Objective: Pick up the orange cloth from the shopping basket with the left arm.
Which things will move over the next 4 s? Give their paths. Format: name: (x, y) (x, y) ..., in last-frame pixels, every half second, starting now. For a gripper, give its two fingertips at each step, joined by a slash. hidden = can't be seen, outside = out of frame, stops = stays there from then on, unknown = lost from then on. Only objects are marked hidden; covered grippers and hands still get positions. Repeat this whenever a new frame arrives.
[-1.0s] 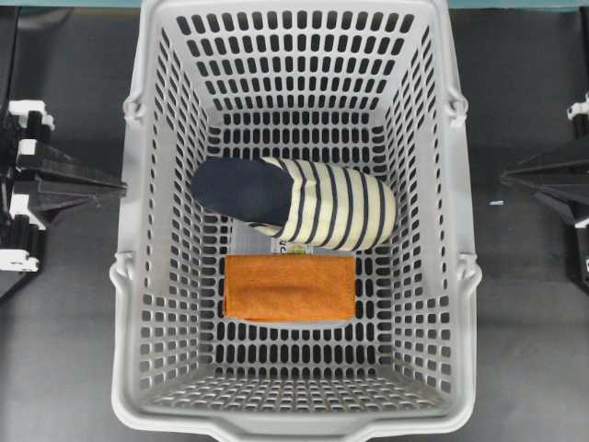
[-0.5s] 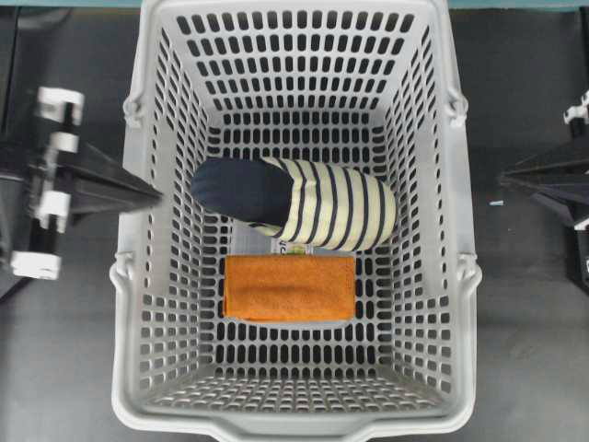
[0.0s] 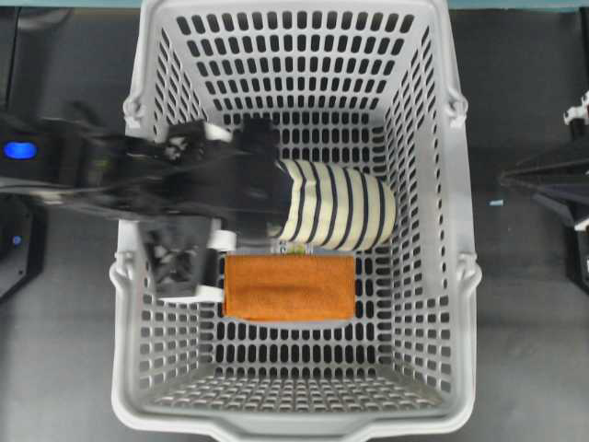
orange cloth: (289, 288) (289, 288) (289, 288) (288, 289) (286, 286) (285, 271) (284, 265) (284, 259) (283, 256)
robot's left gripper: (267, 229)/(266, 236) (302, 230)/(298, 292) (317, 254)/(314, 323) (305, 263)/(302, 317) (311, 276)/(310, 292) (310, 245)/(308, 264) (315, 239)/(313, 259) (315, 232)/(313, 253) (313, 233)/(312, 253)

